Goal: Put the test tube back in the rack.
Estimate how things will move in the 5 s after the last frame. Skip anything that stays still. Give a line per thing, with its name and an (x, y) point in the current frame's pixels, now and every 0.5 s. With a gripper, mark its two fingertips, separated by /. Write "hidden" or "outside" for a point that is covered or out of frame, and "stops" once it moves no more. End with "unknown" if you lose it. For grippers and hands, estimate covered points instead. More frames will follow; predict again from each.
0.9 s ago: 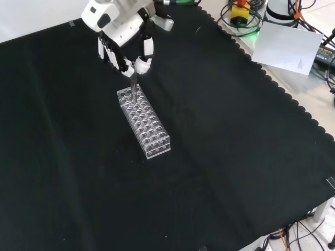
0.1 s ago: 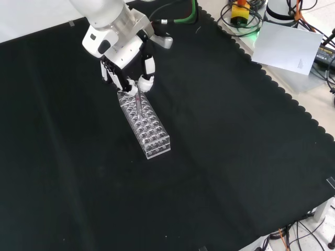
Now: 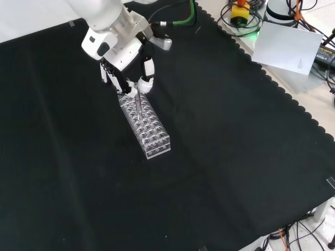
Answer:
clear test tube: (138, 102) (137, 107) (136, 109) (136, 111) (136, 112) (136, 114) (136, 116) (137, 118) (140, 123) (142, 126) (142, 126)
robot gripper: (133, 94)/(142, 89) (132, 99)/(140, 95) (131, 102)/(139, 97) (131, 105)/(139, 100) (131, 106)/(139, 101) (131, 108)/(139, 103) (131, 110)/(139, 105) (132, 113)/(139, 108) (135, 119)/(143, 114) (136, 122)/(146, 117) (130, 111)/(146, 104)

